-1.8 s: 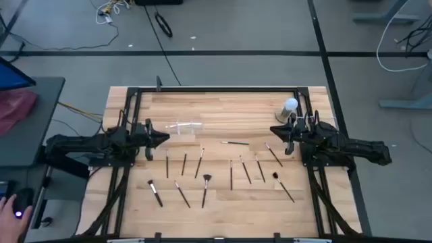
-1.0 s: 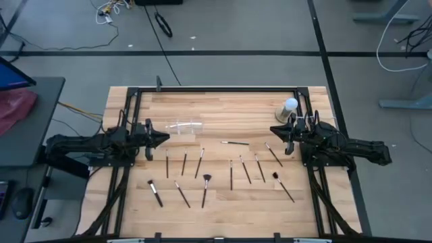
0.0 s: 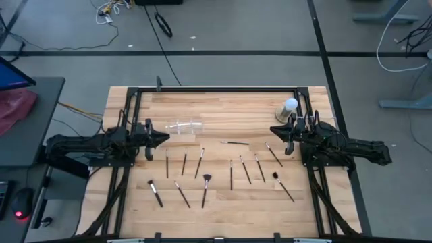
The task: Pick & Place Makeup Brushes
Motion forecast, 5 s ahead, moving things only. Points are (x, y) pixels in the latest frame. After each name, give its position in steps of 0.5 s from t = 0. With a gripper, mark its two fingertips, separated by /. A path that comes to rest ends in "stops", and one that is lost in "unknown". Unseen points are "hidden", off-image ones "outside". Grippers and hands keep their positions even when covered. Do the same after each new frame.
thin black makeup brush: (235, 142) (235, 142) (235, 142) (235, 142) (235, 142) (235, 142) (234, 140) (229, 138) (213, 153) (211, 151) (210, 151)
robot's left gripper: (170, 135)/(170, 137) (170, 135)/(170, 137) (170, 135)/(170, 137) (170, 134)/(170, 136) (170, 134)/(170, 136) (170, 134)/(170, 136) (170, 134)/(170, 136) (171, 141)/(171, 143) (181, 144)/(181, 148) (199, 142)/(198, 154) (206, 150)/(205, 159)
robot's right gripper: (270, 129)/(270, 128) (273, 125)/(273, 124) (265, 130)/(265, 128) (245, 135)/(246, 132) (237, 143)/(238, 137) (236, 144)/(237, 140) (237, 142)/(237, 142) (227, 139)/(227, 139) (211, 152)/(211, 152) (207, 150)/(207, 150) (208, 151)/(208, 151)

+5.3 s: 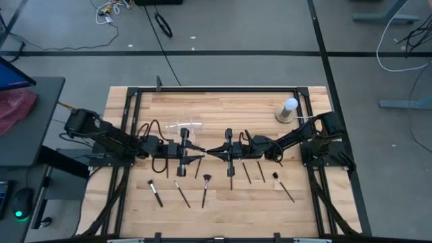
thin black makeup brush: (210, 152) (206, 149) (190, 132) (182, 122) (184, 121) (185, 123) stops
robot's left gripper: (205, 150)/(205, 156) (205, 151)/(205, 152) (191, 130)/(192, 131) (180, 117)/(181, 118) (188, 115)/(189, 116) (190, 119)/(191, 120) (189, 119)/(190, 120) (186, 114)/(189, 118) (190, 135)/(191, 140) (205, 149)/(206, 154) (211, 153)/(212, 157)
robot's right gripper: (208, 152)/(208, 152) (208, 151)/(208, 149) (217, 143)/(219, 137) (216, 142)/(217, 138) (215, 143)/(217, 138) (215, 143)/(217, 138) (215, 143)/(217, 138) (215, 143)/(217, 138) (221, 146)/(223, 142) (241, 168)/(242, 163) (244, 172)/(248, 165)

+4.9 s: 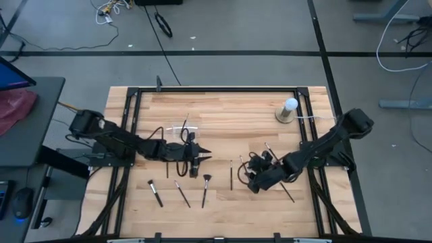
thin black makeup brush: (246, 169) (246, 169) (245, 169) (238, 171) (231, 172) (224, 173) (221, 173) (220, 172) (210, 163) (187, 138) (168, 119)
robot's left gripper: (212, 152)/(212, 157) (211, 161)/(211, 165) (211, 162)/(211, 166) (211, 162)/(211, 166) (211, 161)/(211, 166) (216, 164)/(213, 175) (214, 167)/(210, 178) (214, 170)/(213, 173) (214, 172)/(214, 172) (191, 137)/(192, 138) (168, 115)/(169, 116)
robot's right gripper: (245, 173)/(248, 167) (242, 171)/(247, 165) (245, 168)/(246, 166) (244, 168)/(245, 168) (239, 168)/(239, 167) (223, 174)/(223, 173) (220, 173)/(220, 172) (220, 173)/(220, 172) (220, 174)/(220, 172) (228, 167)/(231, 161) (226, 165)/(228, 160)

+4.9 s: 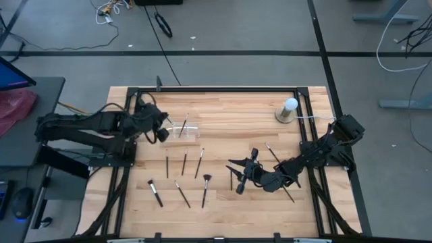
robot's left gripper: (168, 114)/(169, 114) (166, 119)/(167, 120) (165, 119)/(166, 120) (167, 115)/(171, 119) (178, 143)/(180, 146) (170, 203)/(171, 205) (151, 220)/(153, 220) (151, 202)/(159, 203) (155, 192)/(161, 192) (153, 199)/(158, 199) (143, 205)/(151, 206)
robot's right gripper: (226, 165)/(228, 160) (226, 166)/(228, 161) (226, 166)/(228, 161) (225, 165)/(228, 160) (221, 151)/(223, 147) (215, 159)/(216, 154) (214, 163)/(215, 158) (215, 166)/(215, 160) stops

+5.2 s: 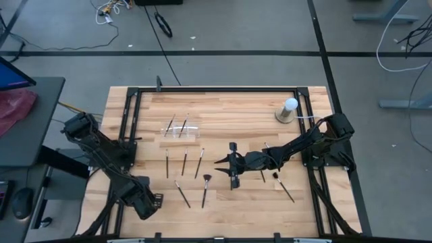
thick black foundation brush: hidden hidden hidden hidden hidden hidden hidden (174, 174) (199, 163) (202, 138) (197, 127)
robot's left gripper: (138, 205)/(149, 206) (139, 201)/(148, 202) (143, 203)/(152, 203) (140, 204)/(149, 204) (143, 203)/(152, 204) (149, 197)/(152, 198) (149, 197)/(151, 197) (173, 178)/(174, 179) (201, 162)/(201, 163) (209, 135)/(210, 137) (197, 119)/(198, 120)
robot's right gripper: (215, 168)/(215, 163) (215, 168)/(215, 163) (215, 168)/(215, 163) (215, 168)/(215, 163) (215, 168)/(215, 163) (215, 168)/(215, 163) (215, 168)/(215, 163) (219, 167)/(218, 162) (224, 159)/(225, 154) stops

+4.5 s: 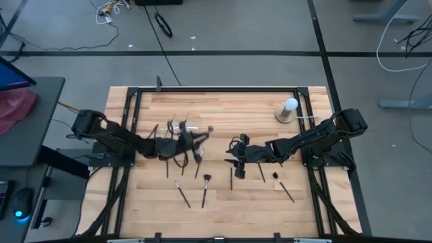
thick black foundation brush: (202, 136) (196, 126) (192, 119) (194, 122) stops
robot's left gripper: (208, 132)/(209, 134) (196, 119)/(197, 120) (194, 120)/(196, 121) (194, 122)/(196, 124) (195, 124)/(197, 126) (200, 126)/(201, 128) (208, 147)/(209, 151) (209, 152)/(210, 156) (212, 153)/(213, 157) (213, 153)/(214, 157) (216, 158)/(217, 162)
robot's right gripper: (225, 159)/(226, 152) (223, 160)/(225, 153) (224, 162)/(225, 155) (224, 162)/(225, 155) (224, 162)/(225, 155) (229, 160)/(230, 152) (262, 180)/(263, 175) (282, 181)/(284, 178) (277, 184)/(280, 178) (280, 180)/(280, 179) (277, 178)/(277, 178)

